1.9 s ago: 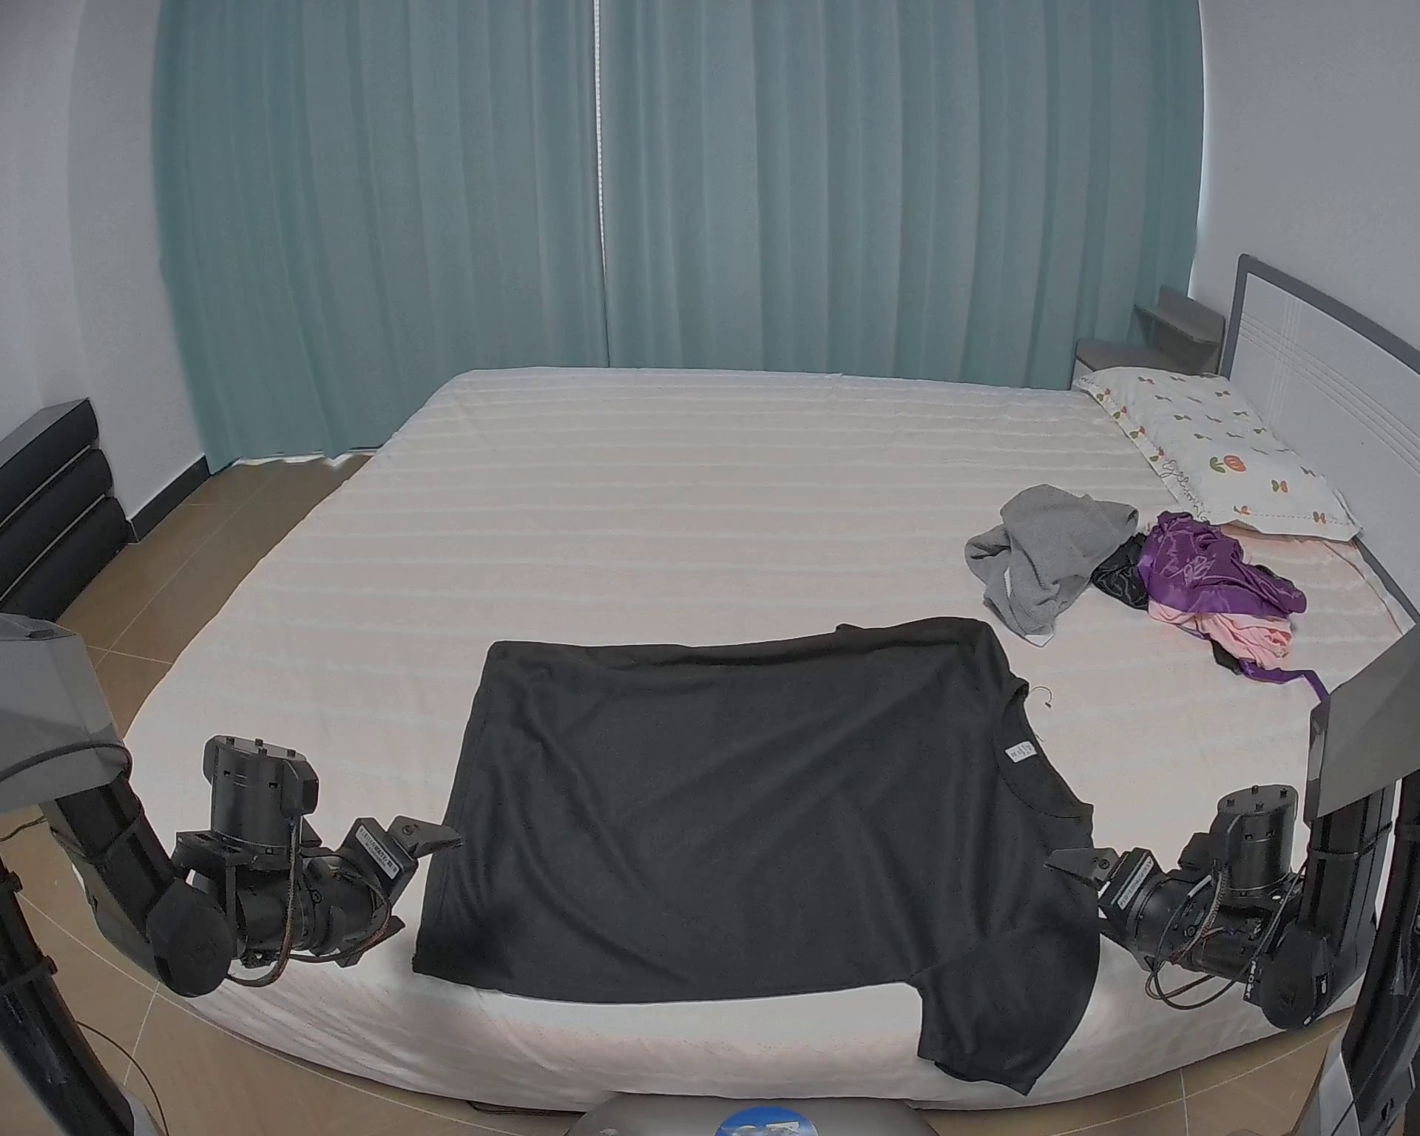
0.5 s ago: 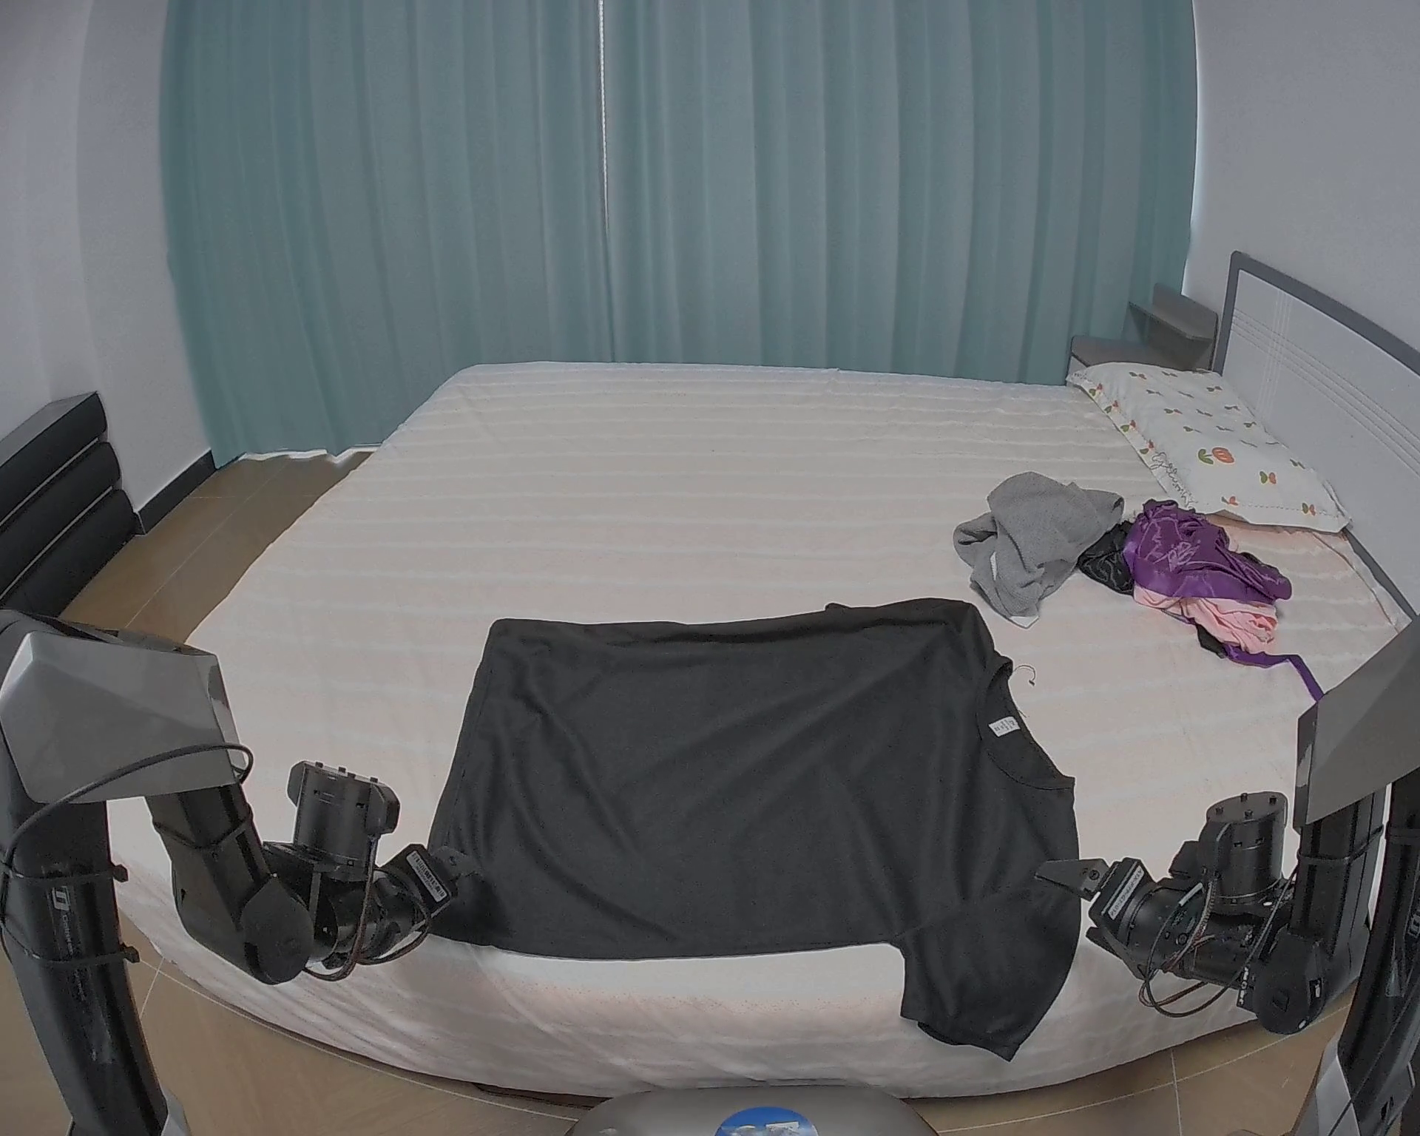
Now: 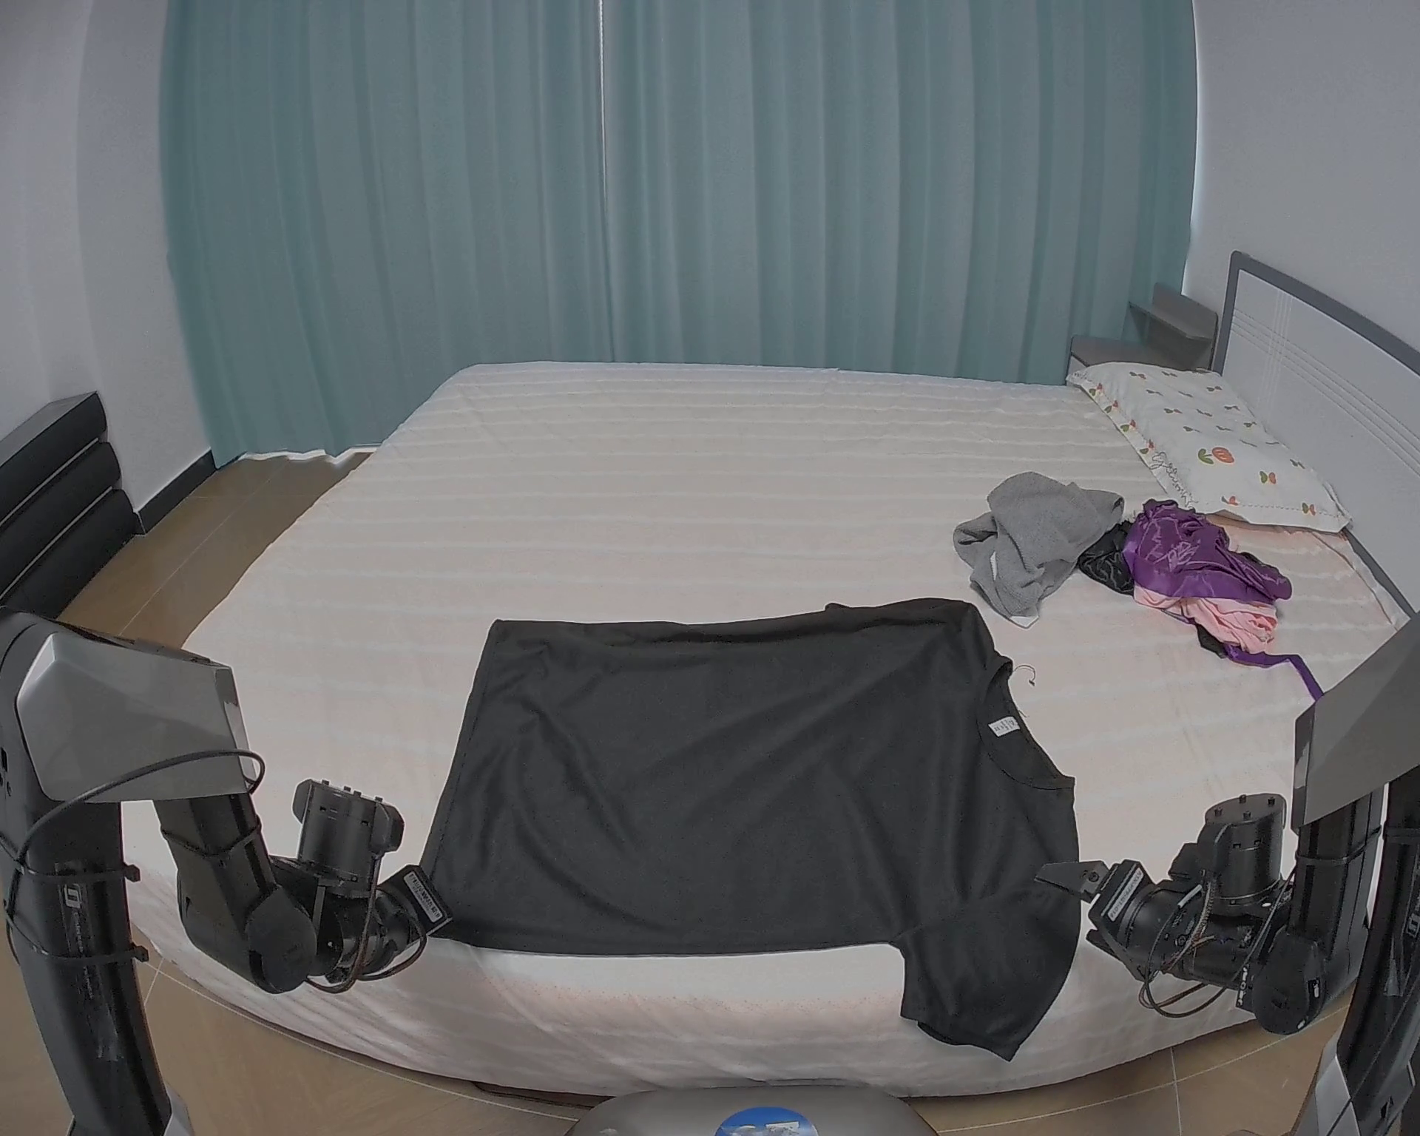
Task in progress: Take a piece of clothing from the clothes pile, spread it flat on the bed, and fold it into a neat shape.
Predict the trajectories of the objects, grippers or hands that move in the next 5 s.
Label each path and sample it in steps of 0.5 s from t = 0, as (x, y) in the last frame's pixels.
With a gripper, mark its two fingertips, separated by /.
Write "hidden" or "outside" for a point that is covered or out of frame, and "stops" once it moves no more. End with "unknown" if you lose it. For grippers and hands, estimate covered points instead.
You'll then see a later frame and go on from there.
robot's right gripper: (1044, 875)/(1092, 934) (1043, 887)/(1096, 938) (1046, 872)/(1103, 916) (1032, 864)/(1092, 904) (1072, 860)/(1075, 863) (1067, 839)/(1074, 843) (1035, 842)/(1092, 878) (1055, 841)/(1058, 843) (1057, 799)/(1063, 803) (1052, 821)/(1109, 853) (1032, 895)/(1092, 909)

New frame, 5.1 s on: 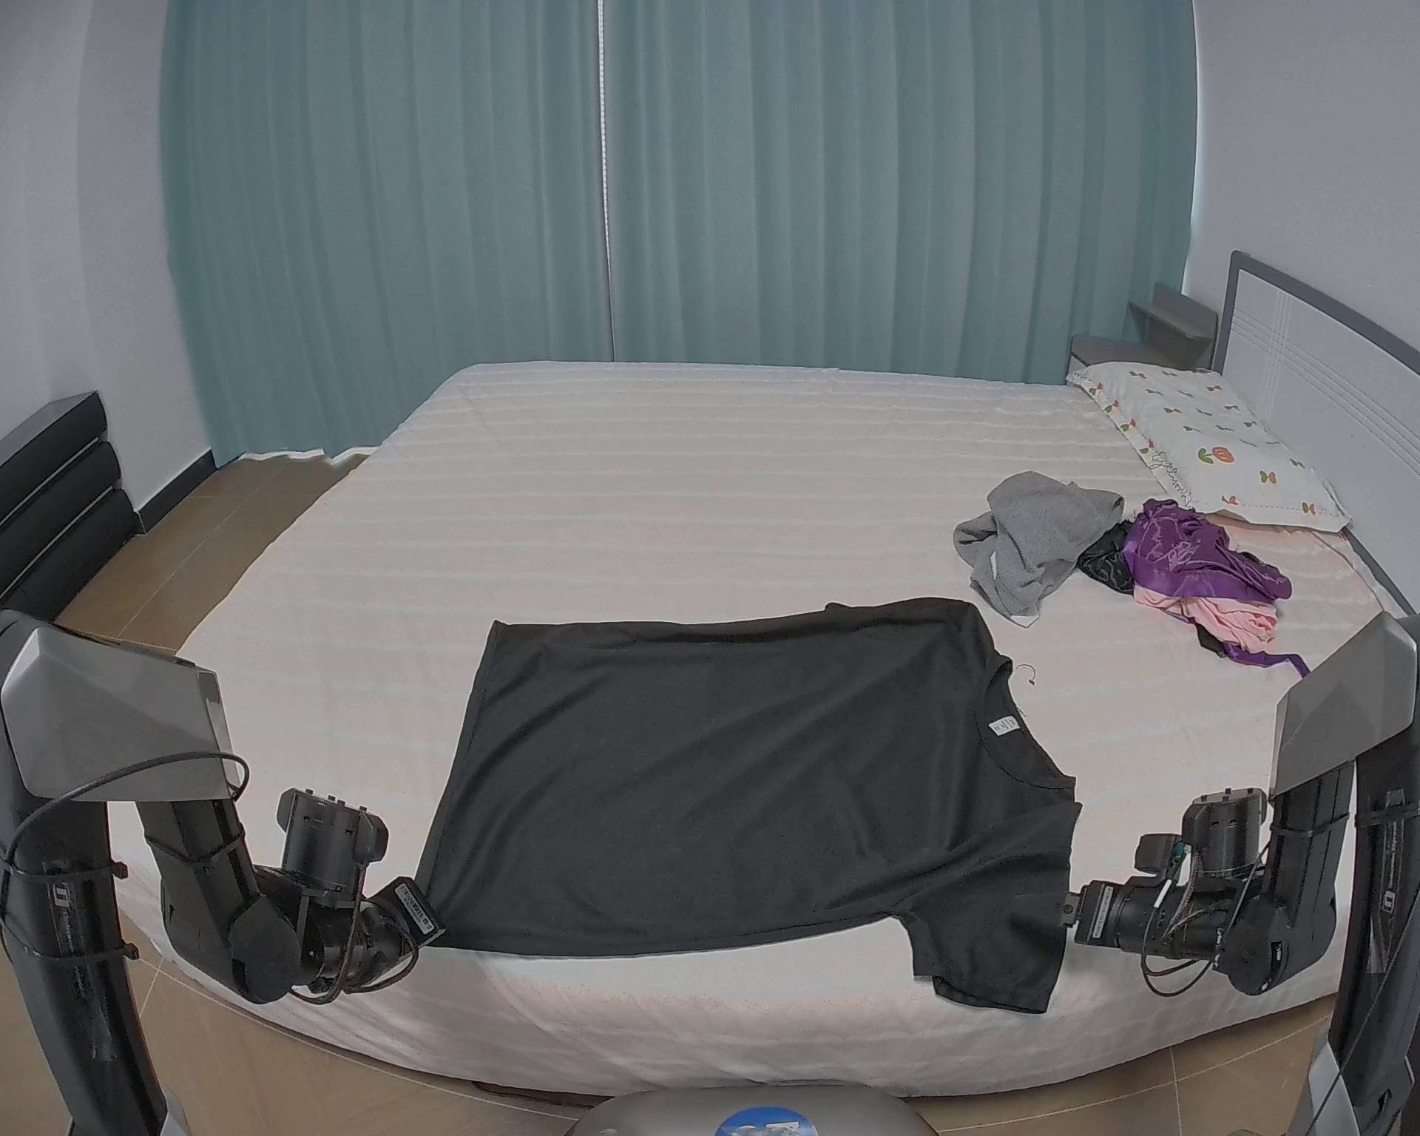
black t-shirt: (766, 792) (766, 792) (766, 792) (767, 793) (766, 796) (767, 814) (769, 844) (771, 873) (774, 896) (777, 910) (781, 884)
robot's left gripper: (418, 934)/(422, 931) (418, 934)/(422, 931) (418, 934)/(422, 931) (418, 934)/(422, 931) (412, 933)/(416, 930) (391, 946)/(396, 943) (374, 990)/(380, 989) (369, 1019)/(375, 1018) (358, 1044)/(364, 1045) (351, 1067)/(357, 1068) (354, 985)/(360, 985)
robot's right gripper: (1018, 903)/(1079, 914) (1000, 910)/(1067, 920) (1011, 910)/(1061, 918) (1049, 911)/(1053, 911) (1065, 928)/(1069, 928) (1075, 975)/(1078, 976) (1097, 1010)/(1101, 1011) (1110, 1041)/(1114, 1041) (1120, 1056)/(1124, 1056) (1137, 1075)/(1141, 1073) (1147, 980)/(1151, 980)

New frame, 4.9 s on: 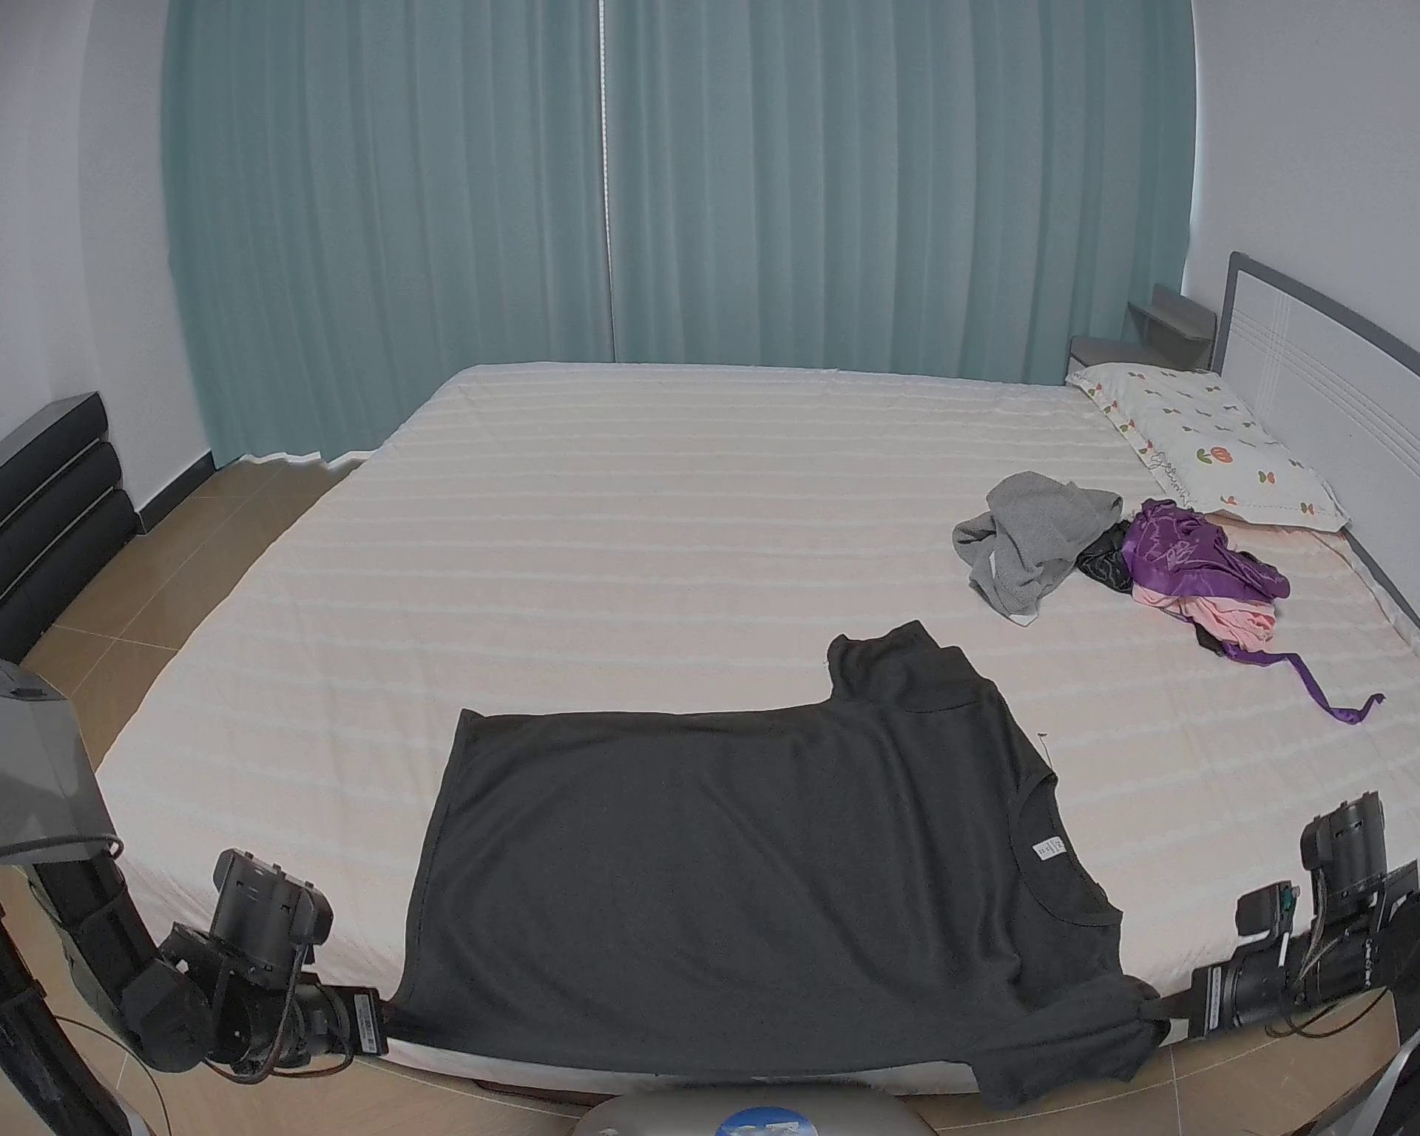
black t-shirt: (781, 892) (779, 852) (779, 856) (779, 849) stops
robot's left gripper: (353, 1014)/(359, 1014) (352, 898)/(359, 897) (342, 901)/(349, 901) (351, 888)/(358, 887) (362, 867)/(368, 866) (376, 869)/(382, 868) (386, 859)/(392, 858) (392, 858)/(398, 857) (415, 854)/(420, 853) (380, 866)/(471, 843) (368, 876)/(454, 833)
robot's right gripper: (1146, 1009)/(1150, 1008) (1143, 927)/(1147, 927) (1146, 977)/(1150, 976) (1143, 927)/(1147, 926) (1116, 888)/(1120, 888) (1097, 877)/(1101, 877) (1096, 848)/(1100, 849) (1081, 851)/(1085, 851) (1063, 854)/(1067, 854) (1016, 840)/(1088, 862) (1045, 807)/(1104, 851)

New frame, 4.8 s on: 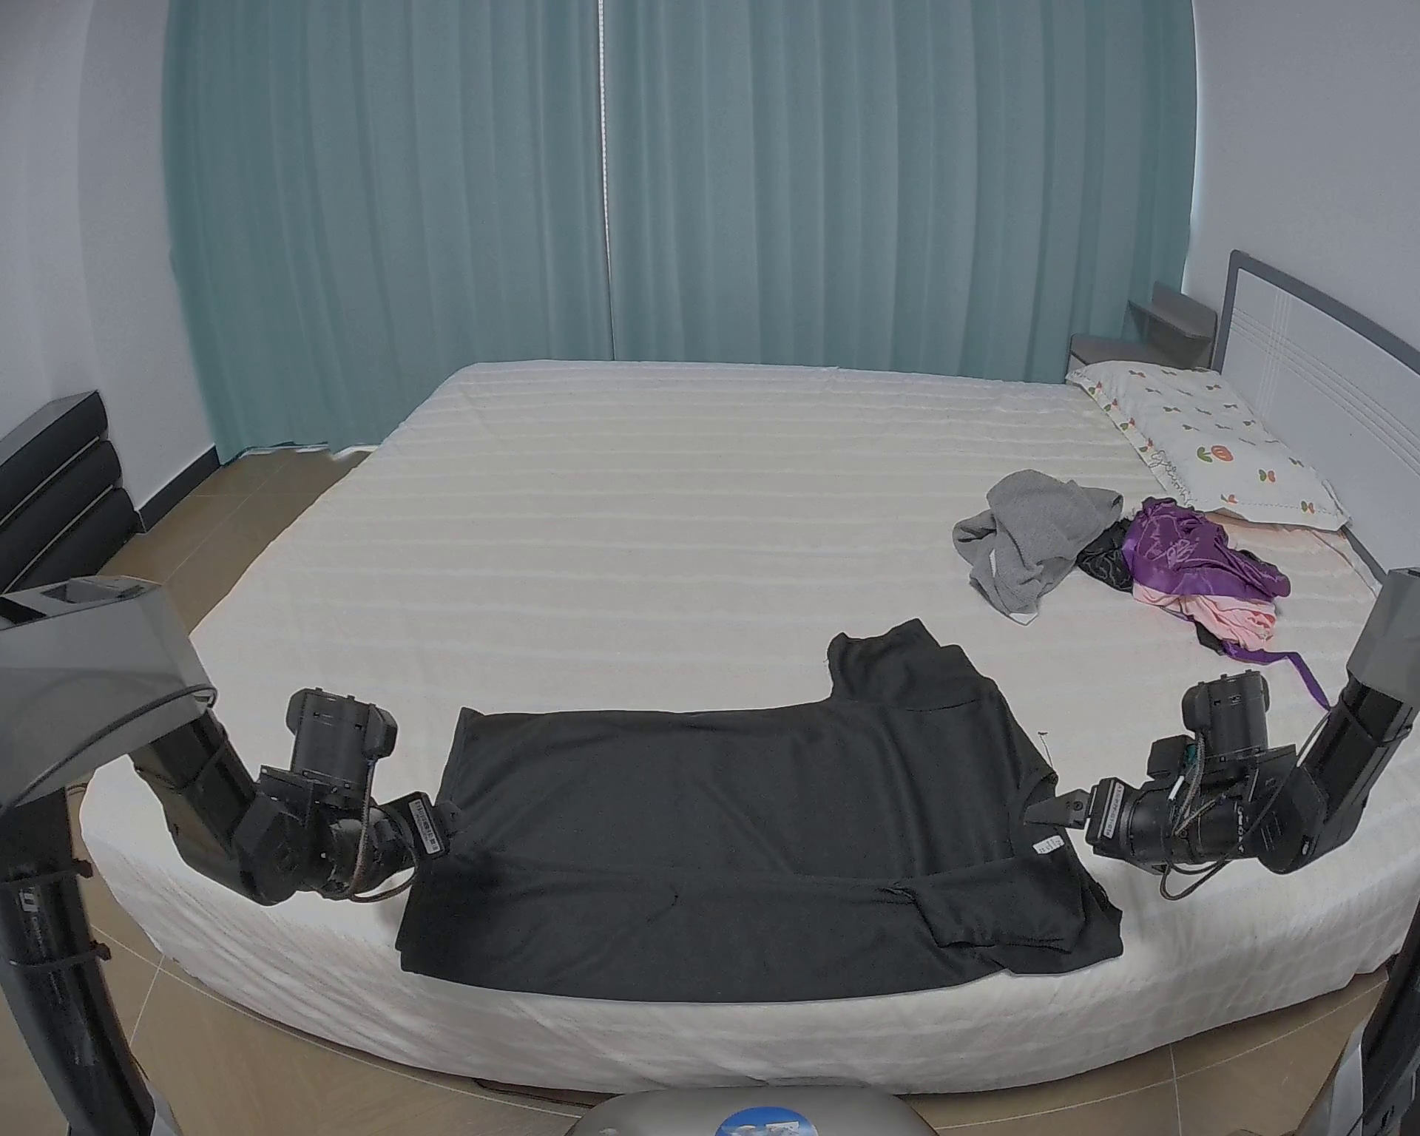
black t-shirt: (772, 845) (768, 844) (754, 846) (743, 855) (743, 872) stops
robot's left gripper: (372, 858)/(462, 826) (377, 900)/(454, 840) (381, 897)/(454, 832) (383, 874)/(450, 802) (386, 882)/(449, 812) (380, 897)/(452, 846) (402, 886)/(428, 868) (391, 895)/(395, 892) (373, 897)/(377, 894) stops
robot's right gripper: (1030, 819)/(1097, 850) (1059, 811)/(1104, 872) (1055, 841)/(1101, 901) (1049, 852)/(1096, 911) (1047, 858)/(1096, 915) (1041, 866)/(1090, 922) (1036, 867)/(1086, 923) (1038, 867)/(1087, 921) (1019, 848)/(1077, 885) (1022, 880)/(1083, 915) (997, 873)/(1060, 906)

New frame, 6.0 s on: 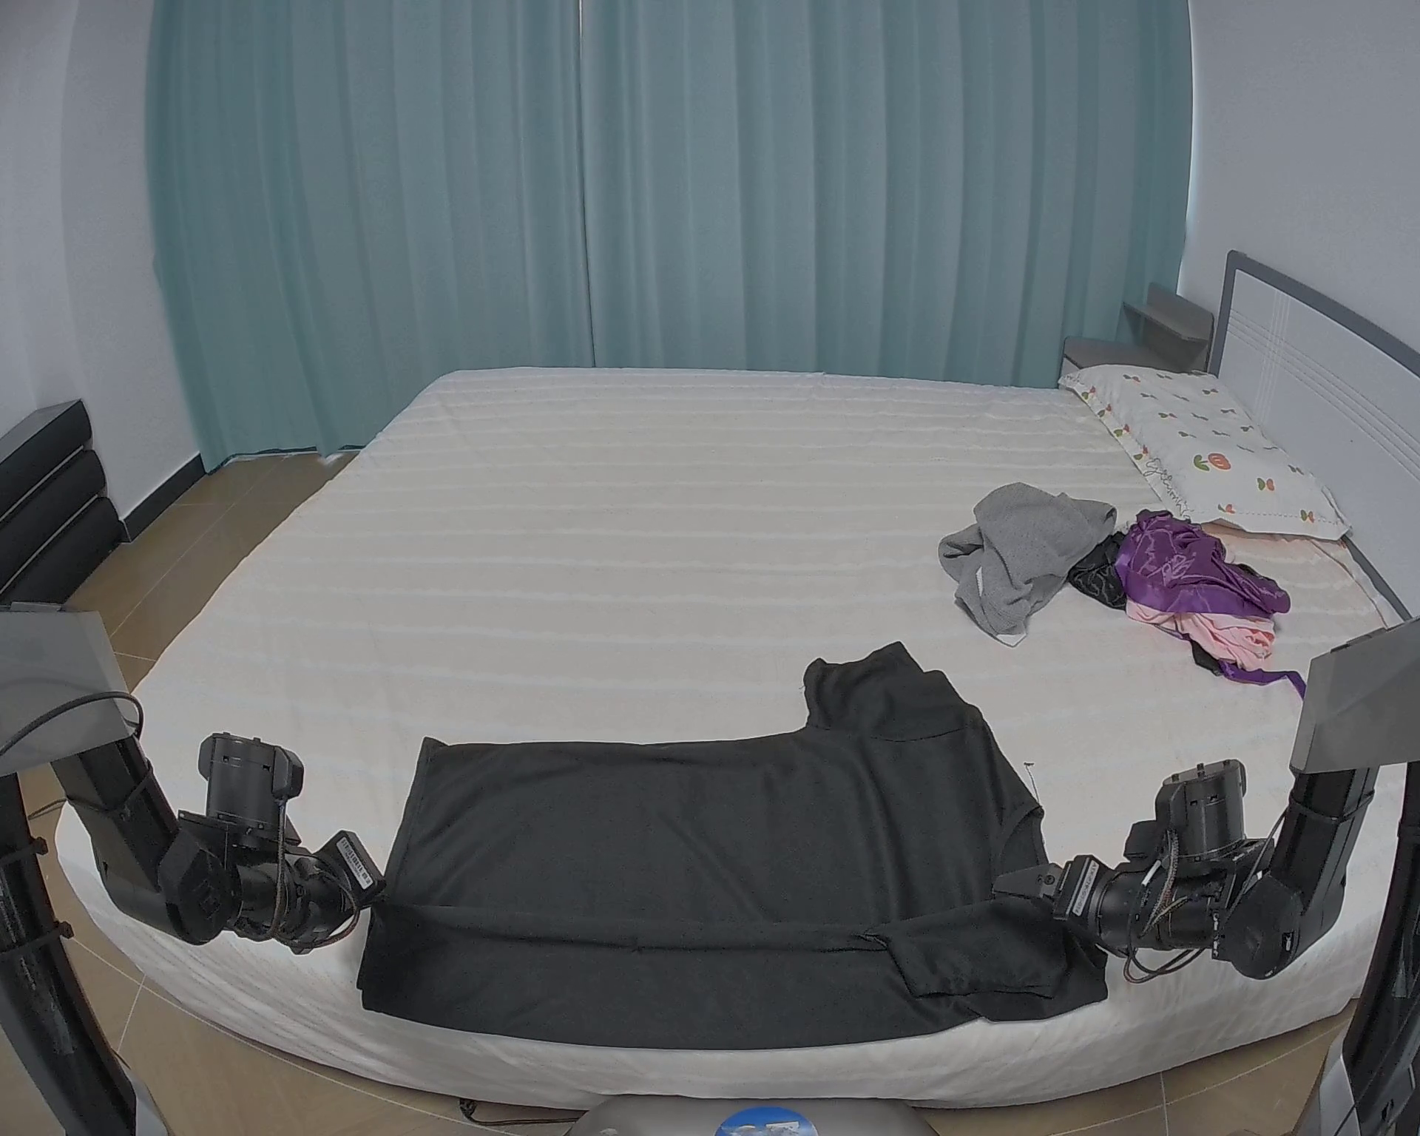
robot's left gripper: (376, 898)/(380, 895) (376, 898)/(379, 895) (375, 899)/(379, 896) (362, 897)/(367, 894) (340, 907)/(344, 903) (324, 929)/(328, 926) (321, 966)/(326, 963) (330, 978)/(334, 975) (353, 932)/(357, 929) (370, 910)/(374, 907) (370, 912)/(385, 902)
robot's right gripper: (999, 886)/(1062, 925) (985, 871)/(1049, 916) (1024, 892)/(1028, 894) (1058, 899)/(1061, 901) (1093, 923)/(1096, 926) (1123, 929)/(1125, 932) (1132, 963)/(1135, 965) (1132, 968)/(1135, 970) (1093, 912)/(1097, 915) (1065, 889)/(1068, 892) (1043, 887)/(1068, 903)

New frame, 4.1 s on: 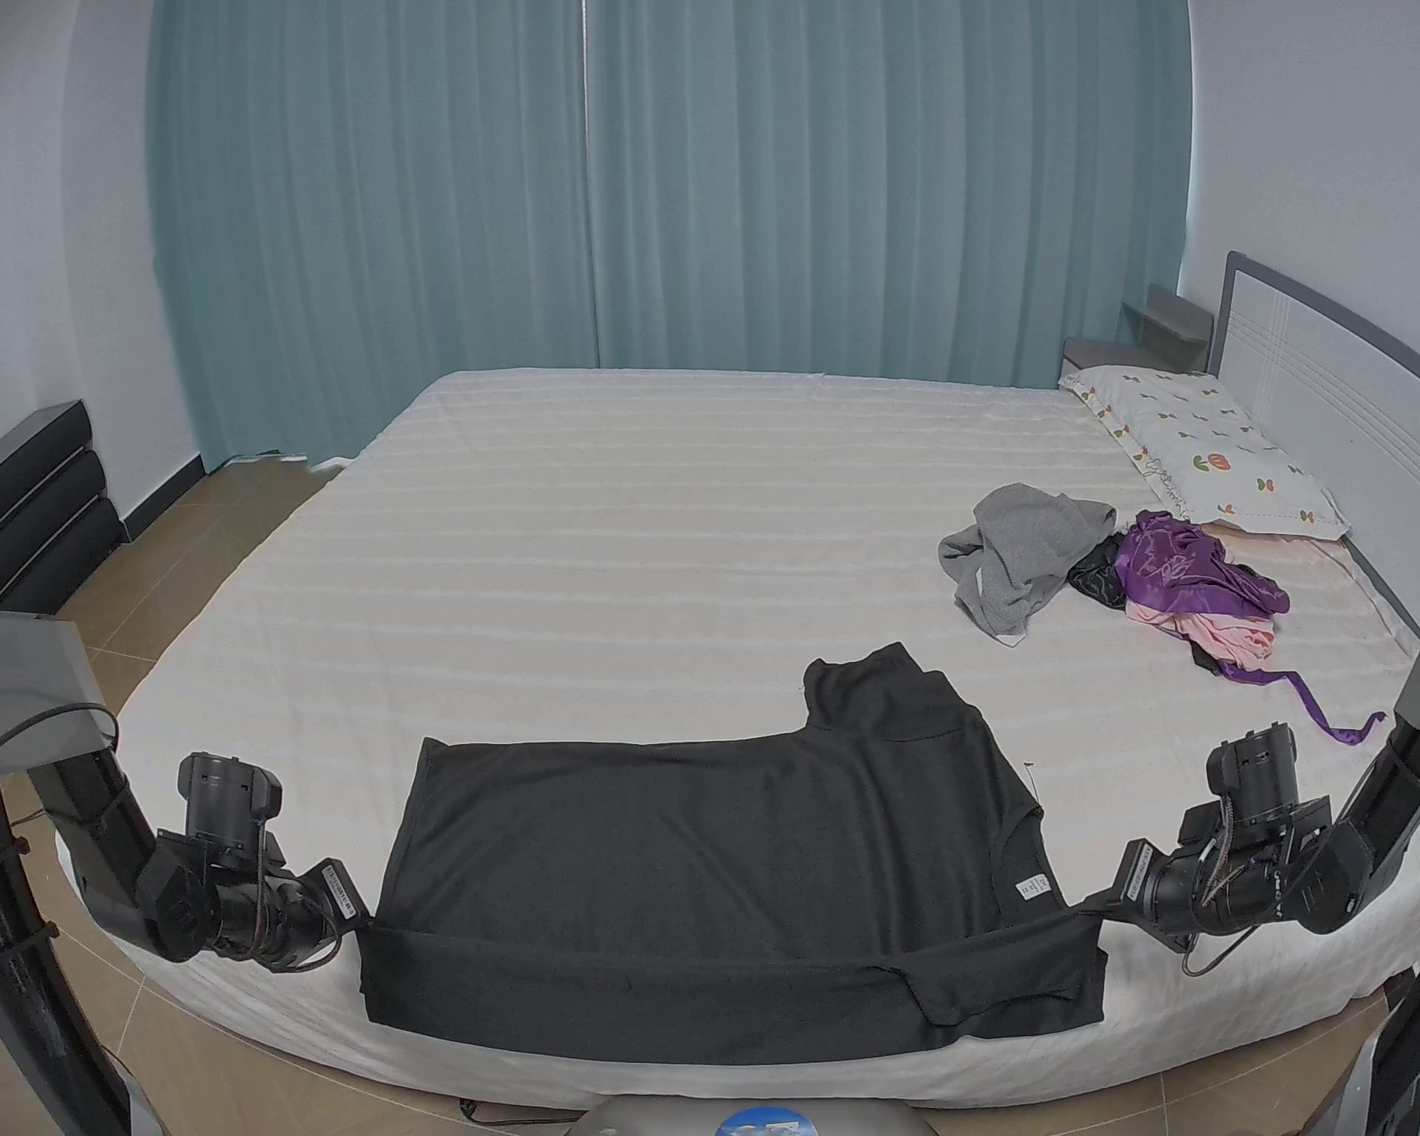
black t-shirt: (743, 890) (743, 888) (743, 887) (743, 887) (751, 888) (769, 896) (772, 912) (774, 927) stops
robot's left gripper: (357, 923)/(362, 920) (371, 908)/(376, 905) (356, 921)/(400, 893) (311, 910)/(379, 857) (306, 896)/(365, 833) (308, 899)/(366, 833) (316, 900)/(374, 833) (346, 832)/(405, 765) (422, 781)/(488, 733) (445, 782)/(477, 761) (435, 750)/(438, 747)
robot's right gripper: (1086, 907)/(1090, 910) (1060, 885)/(1064, 888) (1026, 878)/(1080, 912) (1024, 837)/(1081, 899) (1031, 840)/(1083, 905) (1031, 843)/(1083, 908) (1028, 846)/(1081, 911) (1028, 847)/(1081, 912) (1027, 855)/(1081, 918) (1016, 864)/(1072, 926) (1008, 824)/(1063, 887)

